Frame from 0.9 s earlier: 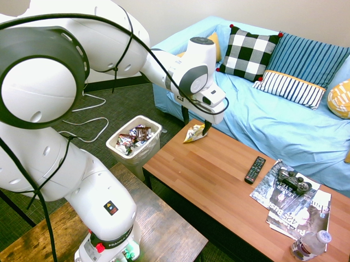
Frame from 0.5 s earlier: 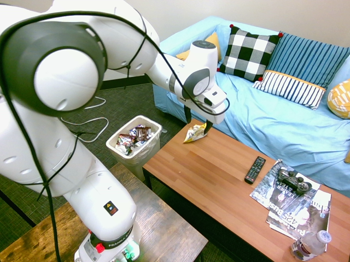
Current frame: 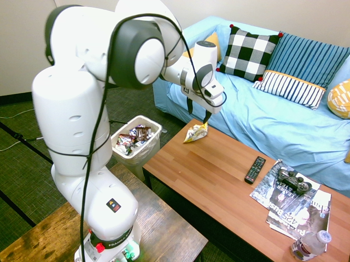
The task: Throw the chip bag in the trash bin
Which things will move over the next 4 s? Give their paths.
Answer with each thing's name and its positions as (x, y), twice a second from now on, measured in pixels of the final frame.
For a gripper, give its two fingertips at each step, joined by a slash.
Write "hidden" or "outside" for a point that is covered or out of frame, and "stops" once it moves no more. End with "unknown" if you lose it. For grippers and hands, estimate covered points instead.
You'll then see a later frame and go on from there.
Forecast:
yellow and white chip bag: (196, 133) (196, 133) (195, 133) (194, 133) (195, 133) (195, 132) (182, 122) (146, 121) (134, 126)
gripper: (205, 121)/(193, 112) (207, 131)/(196, 123) (205, 138)/(195, 131) (203, 139)/(194, 131) (203, 137)/(197, 133) (201, 132)/(200, 131) (189, 118)/(189, 118) (149, 113)/(149, 113) (135, 120)/(135, 120)

